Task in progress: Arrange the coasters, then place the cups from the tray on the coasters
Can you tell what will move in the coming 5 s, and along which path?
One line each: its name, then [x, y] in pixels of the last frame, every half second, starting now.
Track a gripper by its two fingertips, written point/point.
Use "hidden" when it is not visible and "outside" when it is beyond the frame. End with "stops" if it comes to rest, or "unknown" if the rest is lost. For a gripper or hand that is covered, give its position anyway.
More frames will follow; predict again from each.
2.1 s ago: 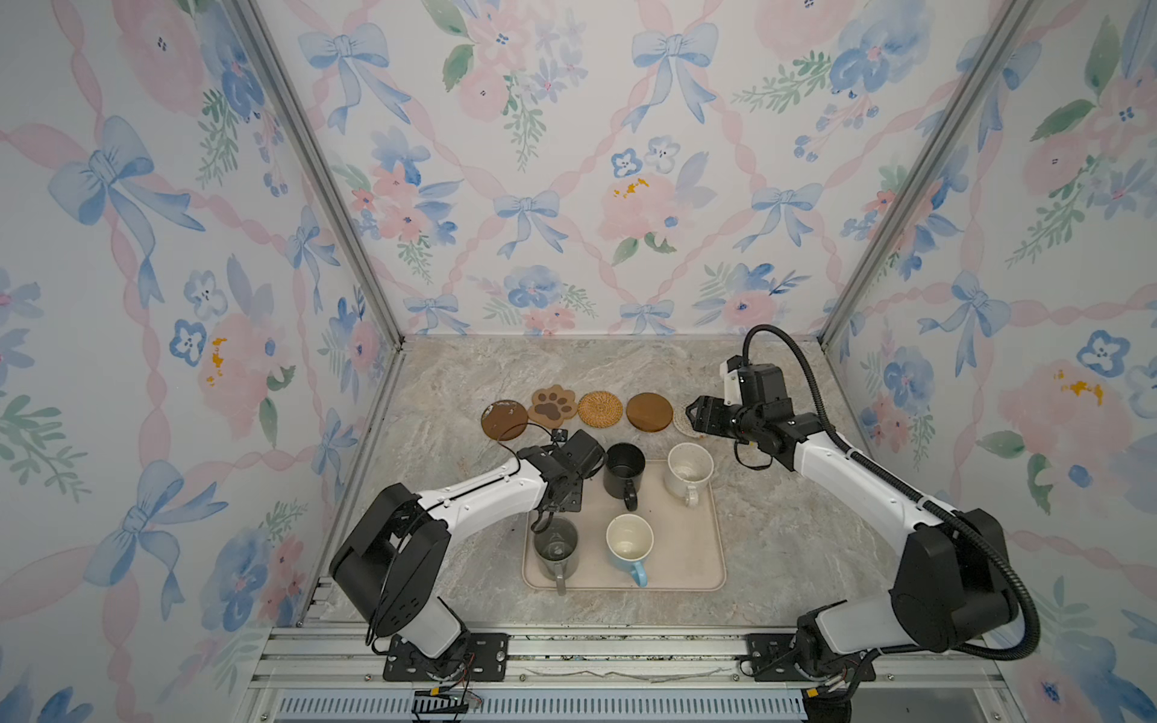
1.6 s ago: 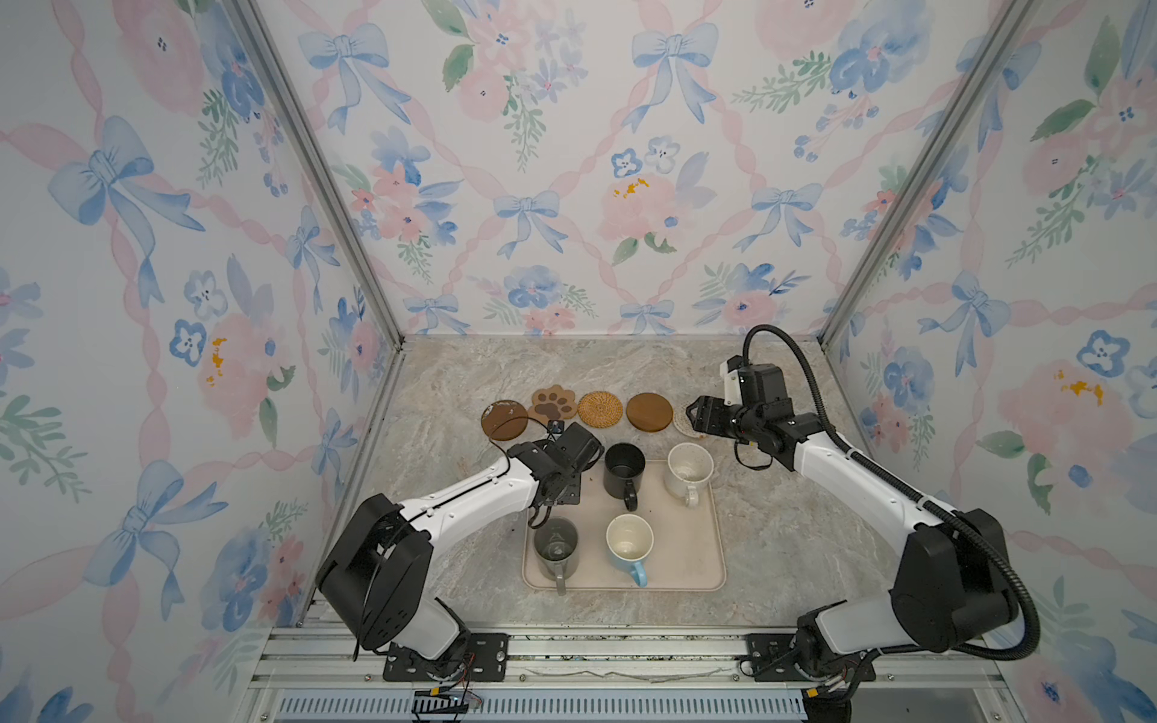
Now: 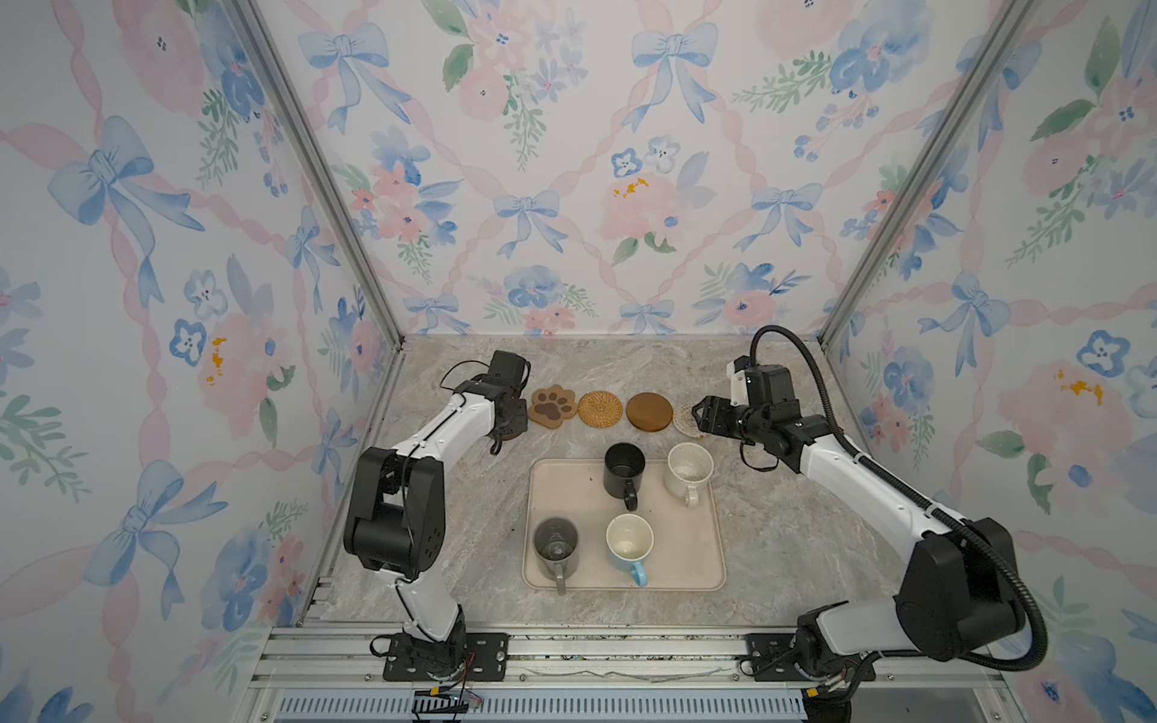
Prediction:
robot's left gripper: [502, 424]/[506, 424] [499, 429]/[503, 428] [500, 428]/[504, 428] [500, 429]/[503, 428] [498, 428]/[506, 427] [492, 427]/[512, 425] [479, 407]/[503, 403] [493, 400]/[521, 397] [505, 439]/[538, 439] [518, 432]/[554, 436] [522, 431]/[560, 435]
robot's right gripper: [693, 410]/[720, 416] [694, 412]/[721, 418] [694, 412]/[721, 418] [694, 413]/[721, 418] [693, 414]/[721, 419] [693, 414]/[720, 419] [693, 412]/[720, 417] [684, 419]/[713, 422] [685, 411]/[718, 414] [704, 434]/[740, 435] [689, 484]/[727, 483]

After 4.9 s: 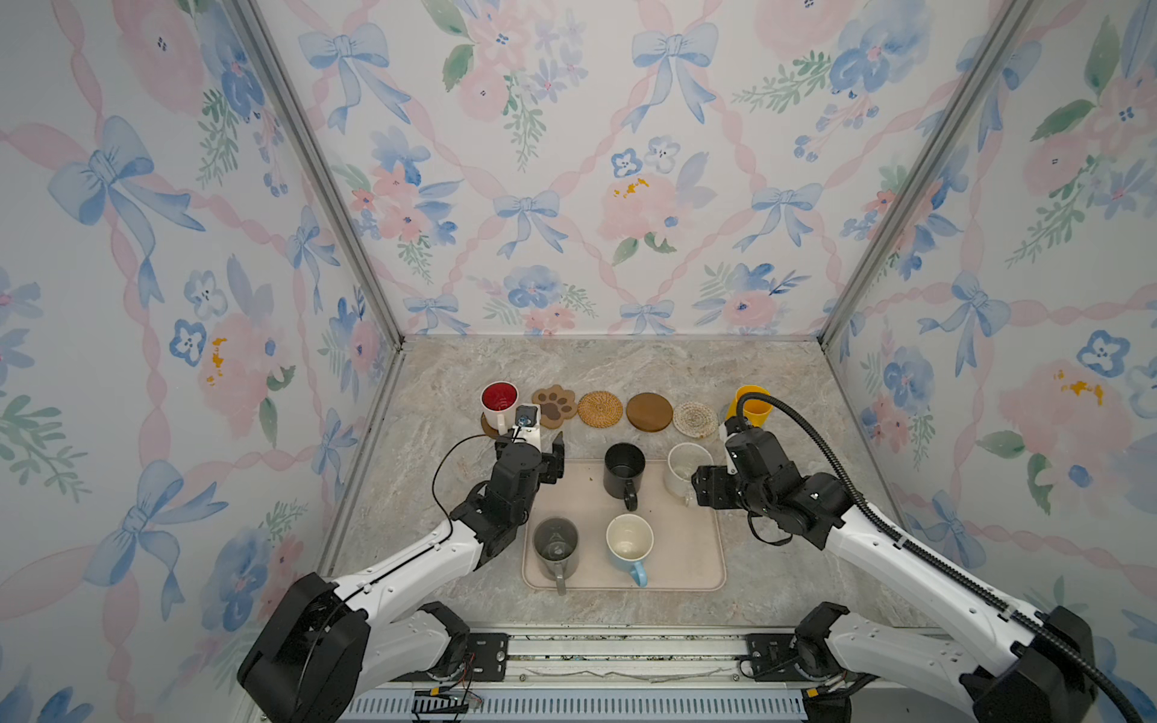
white mug: [689, 472] [689, 472] [689, 472] [689, 472] [689, 472] [689, 472] [689, 469] [692, 449] [700, 416] [701, 405] [701, 404]
robot's right gripper: [692, 480]/[730, 479] [680, 498]/[716, 498] [674, 493]/[701, 493] [676, 495]/[696, 495] [680, 498]/[692, 498] [683, 497]/[691, 497] [689, 498]/[697, 497] [691, 479]/[699, 477] [700, 439]/[708, 438] [705, 423]/[712, 422] [703, 421]/[710, 421]

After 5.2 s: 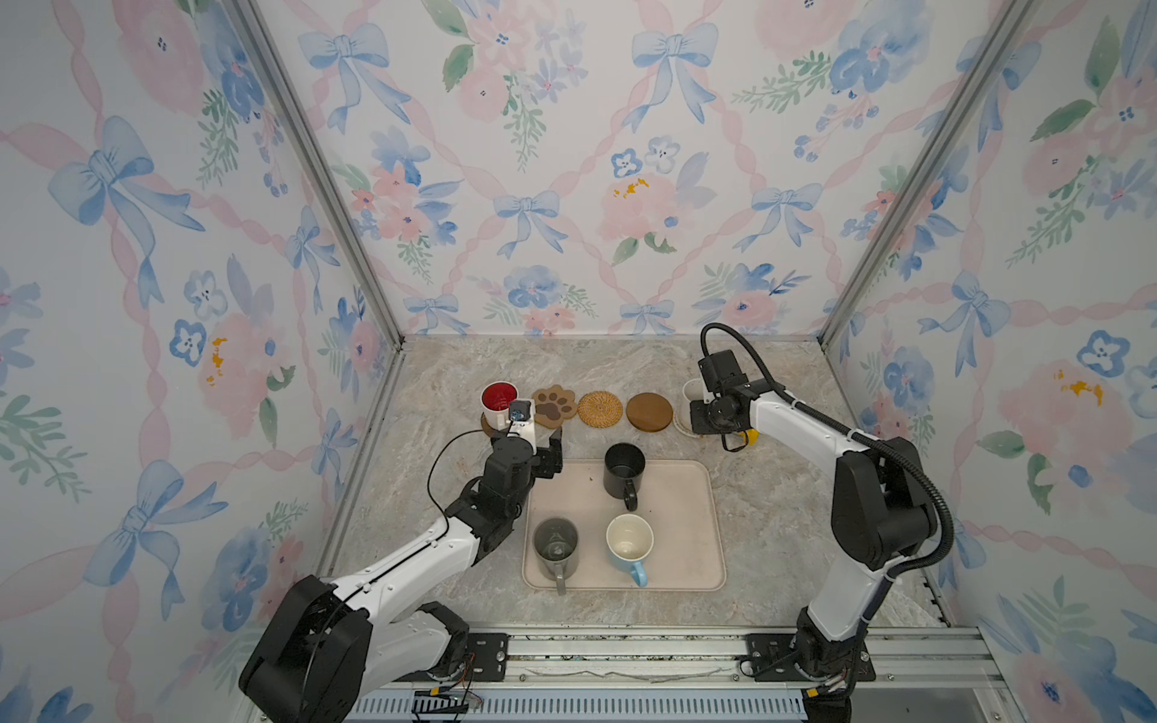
robot's left gripper: [519, 427]/[558, 430] [519, 426]/[558, 430] [519, 426]/[557, 430] [518, 427]/[557, 431] [518, 427]/[557, 431] [518, 427]/[557, 430] [518, 426]/[557, 430] [544, 429]/[579, 437] [584, 438]/[615, 450] [609, 477]/[638, 488] [612, 485]/[641, 492]
robot's right gripper: [702, 422]/[709, 421] [702, 421]/[709, 421] [702, 421]/[709, 420] [701, 419]/[708, 419] [701, 420]/[708, 419] [701, 421]/[708, 421] [699, 415]/[715, 415] [700, 409]/[722, 410] [702, 387]/[727, 390] [710, 397]/[738, 404] [723, 405]/[750, 415]

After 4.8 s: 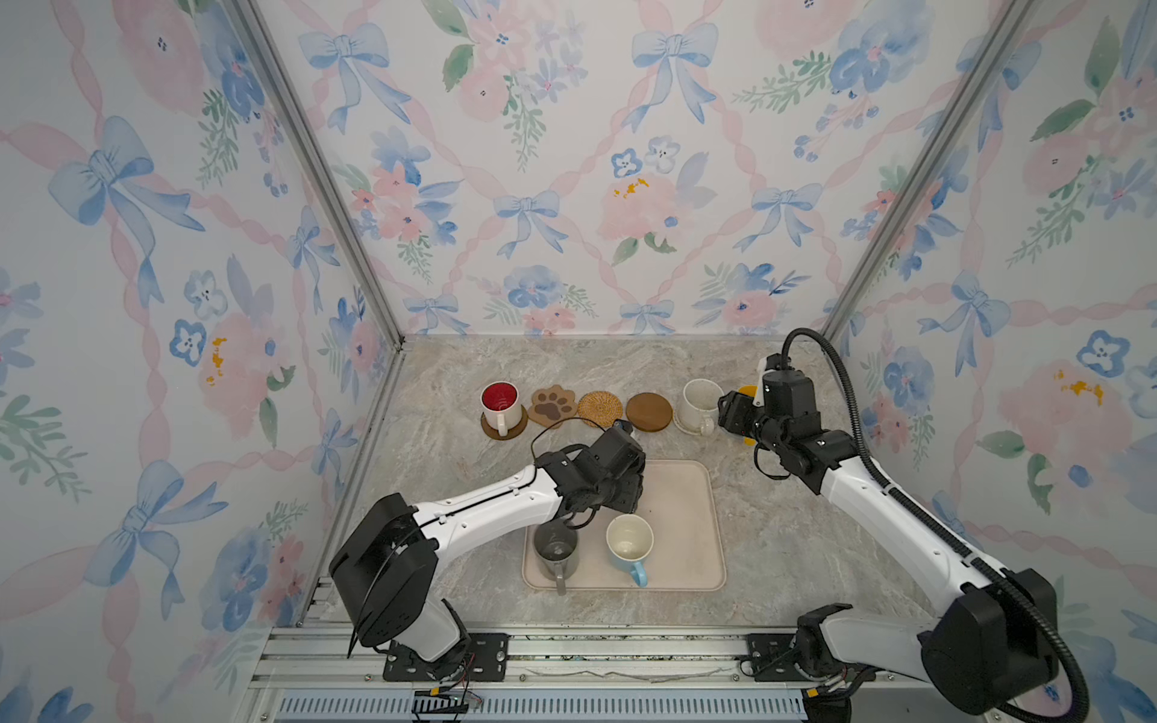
black mug: [624, 472] [624, 472] [624, 472] [624, 472] [624, 472] [624, 472] [618, 454] [594, 425] [562, 394] [555, 394] [550, 394]
robot's left gripper: [610, 484]/[639, 492] [612, 486]/[641, 492] [608, 489]/[631, 494] [606, 488]/[624, 492] [611, 493]/[616, 494] [610, 488]/[616, 490] [606, 470]/[611, 471] [584, 444]/[590, 445] [559, 413]/[564, 414] [550, 408]/[555, 408] [549, 410]/[554, 410]

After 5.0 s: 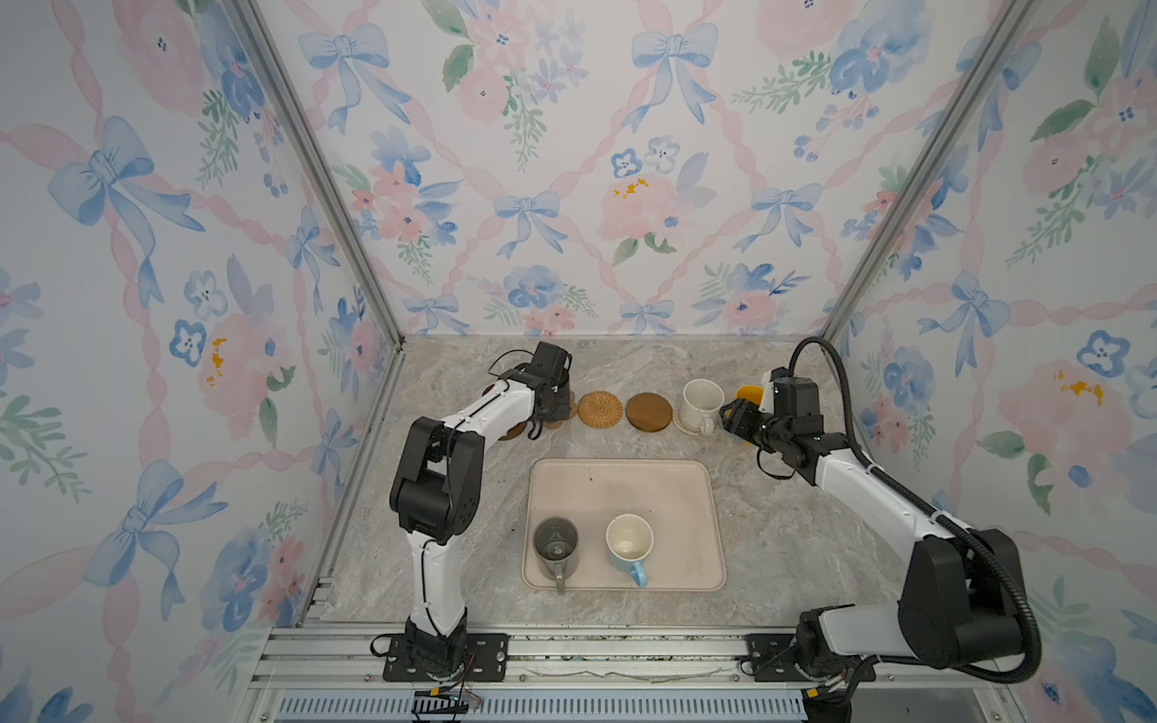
robot's left gripper: [549, 410]/[554, 410] [548, 412]/[553, 412] [547, 414]/[552, 414] [547, 414]/[552, 414] [543, 412]/[559, 411] [539, 402]/[558, 402] [539, 403]/[560, 404] [526, 421]/[548, 419] [531, 433]/[555, 432] stops
robot's right gripper: [721, 410]/[743, 421] [721, 411]/[742, 422] [720, 411]/[742, 422] [720, 412]/[742, 423] [720, 412]/[742, 423] [720, 412]/[741, 423] [714, 412]/[738, 424] [679, 416]/[710, 419] [668, 498]/[701, 486] [639, 565]/[669, 542] [626, 573]/[653, 555]

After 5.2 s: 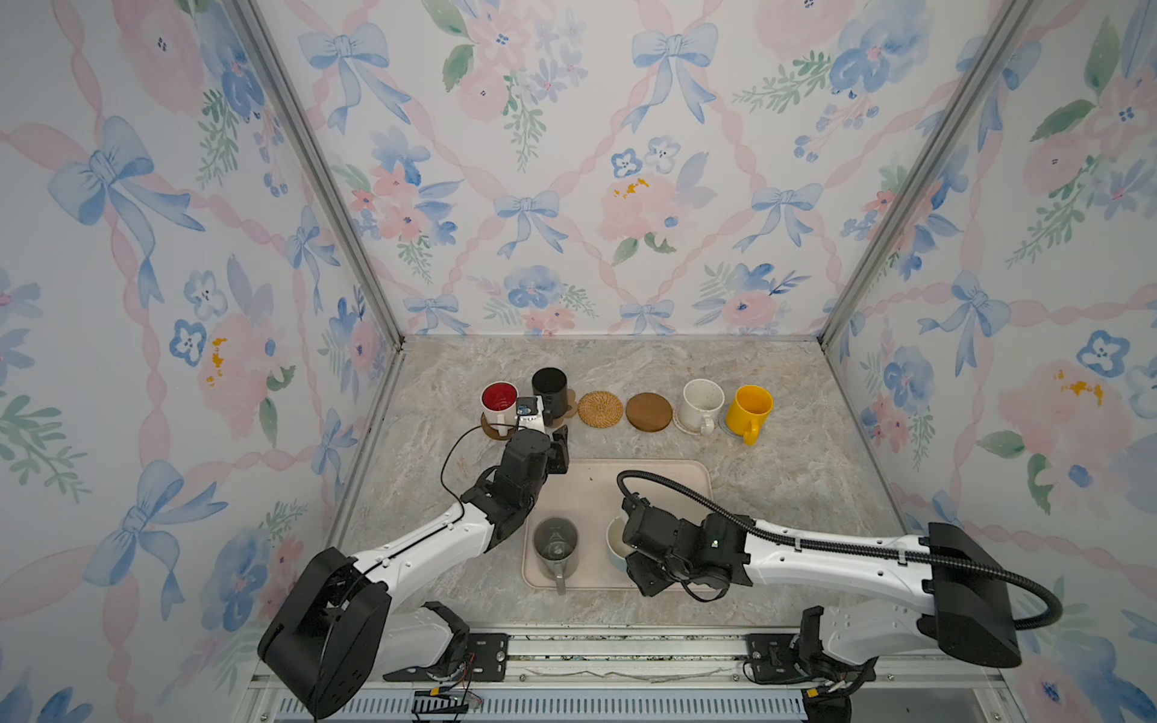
light blue mug with cream interior: [629, 544] [633, 534] [637, 525] [645, 493] [657, 427] [658, 399] stops
robot's right gripper: [629, 574]/[651, 561] [635, 572]/[644, 566] [644, 566]/[649, 563] [660, 518]/[665, 515] [665, 446]/[670, 444] [658, 420]/[662, 418] stops

